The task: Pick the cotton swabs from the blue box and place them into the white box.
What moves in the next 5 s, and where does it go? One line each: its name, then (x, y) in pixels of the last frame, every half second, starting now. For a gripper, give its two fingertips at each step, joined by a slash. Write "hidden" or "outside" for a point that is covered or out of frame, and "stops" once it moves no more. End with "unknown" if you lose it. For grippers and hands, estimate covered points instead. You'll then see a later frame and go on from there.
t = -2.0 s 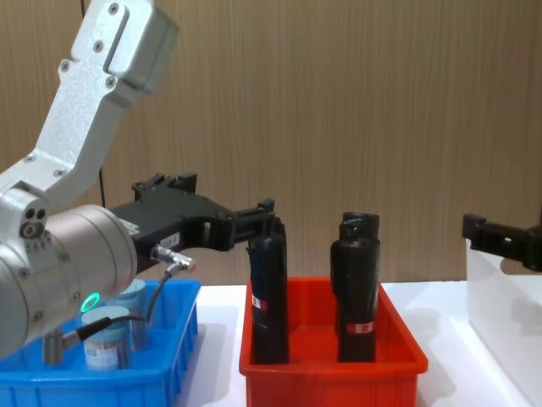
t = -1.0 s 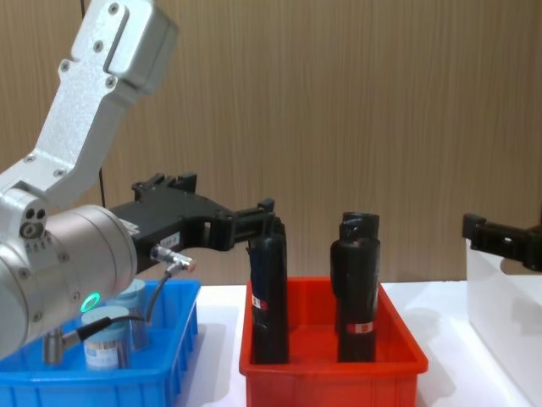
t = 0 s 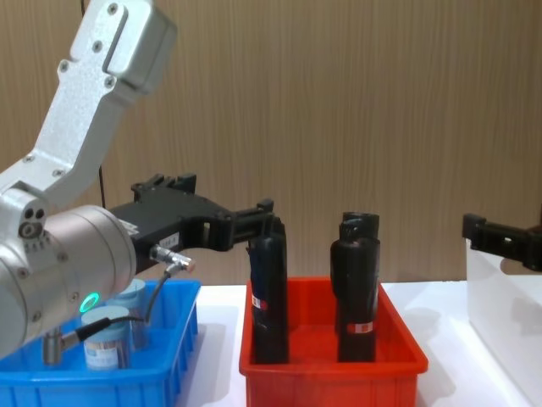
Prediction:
clear swab jar with blue lid: (107, 343) (107, 343) (107, 343) (107, 343) (107, 343) (107, 343) (107, 343) (107, 343) (110, 343) (120, 337) (125, 308)
left gripper: (268, 216)/(189, 185) (221, 231)/(141, 207) (173, 254)/(95, 238) (126, 283)/(50, 274) (117, 298)/(45, 292) (124, 310)/(56, 305) (134, 322)/(69, 316) (144, 334)/(81, 327) (153, 334)/(95, 326) (151, 324)/(108, 317) (156, 291)/(113, 283)

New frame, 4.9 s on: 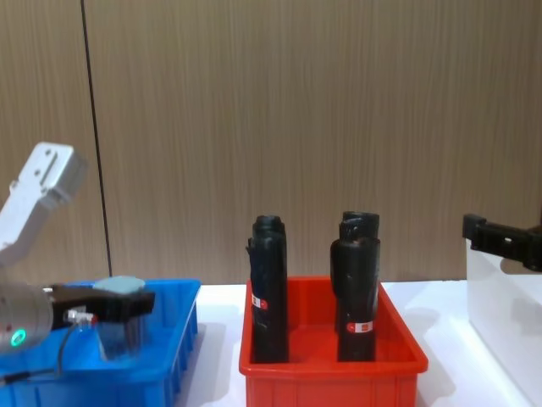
clear swab jar with blue lid: (120, 319) (146, 266) (188, 219) (267, 173) (334, 135) (381, 105) (389, 97) (391, 93) stops
left gripper: (151, 302)/(108, 294) (177, 247)/(134, 240) (221, 198)/(178, 191) (299, 148)/(258, 144) (368, 107)/(328, 105) (418, 73)/(382, 73) (426, 64)/(390, 65) (429, 62)/(392, 63) stops
right gripper: (467, 228)/(540, 213) (467, 228)/(540, 213) (467, 228)/(540, 213) (467, 228)/(540, 213) (467, 228)/(540, 213) (467, 228)/(540, 213) (466, 228)/(540, 213) (448, 217)/(523, 200) (424, 199)/(497, 181) (403, 180)/(474, 159) (386, 161)/(455, 138)

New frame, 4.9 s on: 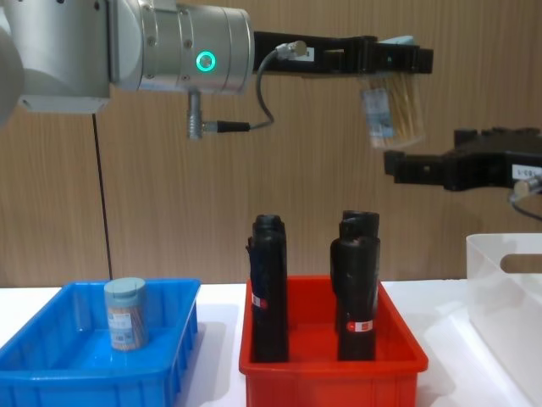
clear swab jar with blue lid: (392, 92) (392, 92) (390, 92) (387, 92) (385, 90) (384, 84) (384, 84) (403, 101) (452, 130) (500, 159) hidden
left gripper: (429, 61)/(393, 62) (429, 61)/(393, 62) (429, 61)/(393, 62) (429, 61)/(393, 61) (428, 58)/(391, 59) (433, 59)/(383, 60) (438, 61)/(375, 61) stops
right gripper: (389, 164)/(458, 141) (374, 149)/(442, 126) (362, 142)/(430, 119) (355, 139)/(420, 118) (358, 133)/(409, 117) (358, 126)/(404, 111) (358, 126)/(403, 110) (378, 143)/(424, 128) (427, 168)/(474, 155) (477, 194)/(523, 182) outside

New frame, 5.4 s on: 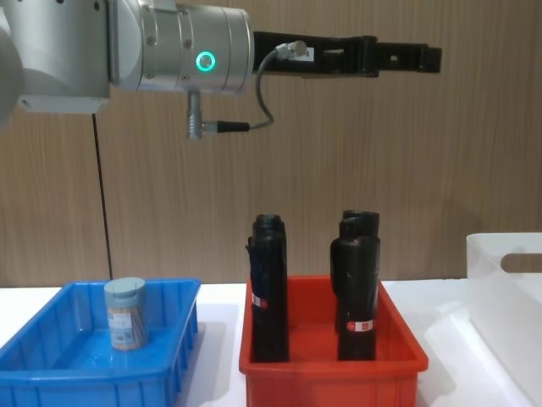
left gripper: (438, 60)/(374, 61) (438, 60)/(374, 61) (438, 60)/(374, 61) (429, 72)/(364, 72) (395, 115)/(329, 108) (351, 162)/(285, 146) (311, 195)/(240, 169) (279, 211)/(202, 181) (271, 215)/(192, 184) stops
right gripper: outside outside outside outside (512, 254)/(540, 241) (490, 244)/(540, 230) (470, 231)/(540, 216) (467, 228)/(540, 213) (467, 228)/(540, 213) (466, 228)/(540, 213) (460, 229)/(536, 214)

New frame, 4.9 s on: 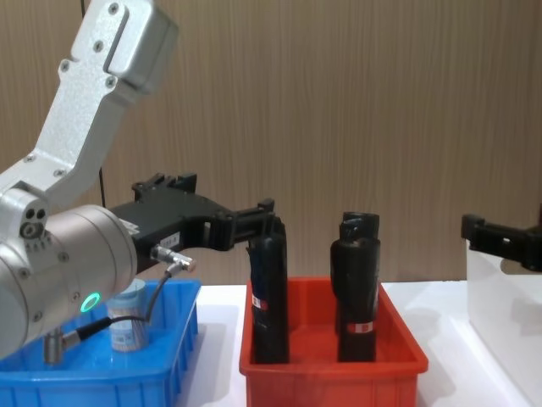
right gripper: (466, 228)/(540, 213) (438, 235)/(510, 219) (390, 248)/(451, 230) (354, 258)/(412, 240) (345, 259)/(396, 242) (345, 259)/(396, 242) (344, 259)/(395, 242) (338, 258)/(389, 242) (329, 256)/(377, 241) (326, 253)/(372, 238) (331, 257)/(371, 244)

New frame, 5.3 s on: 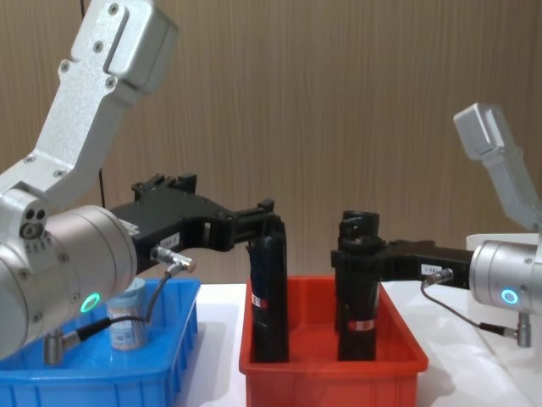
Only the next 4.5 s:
black garbage bag roll: (358, 305) (360, 297) (360, 261) (379, 203) (424, 165) hidden hidden hidden hidden hidden
right gripper: (335, 259)/(370, 247) (338, 254)/(369, 243) (340, 216)/(372, 206) (359, 155)/(393, 146) (401, 116)/(439, 108) outside outside outside outside outside

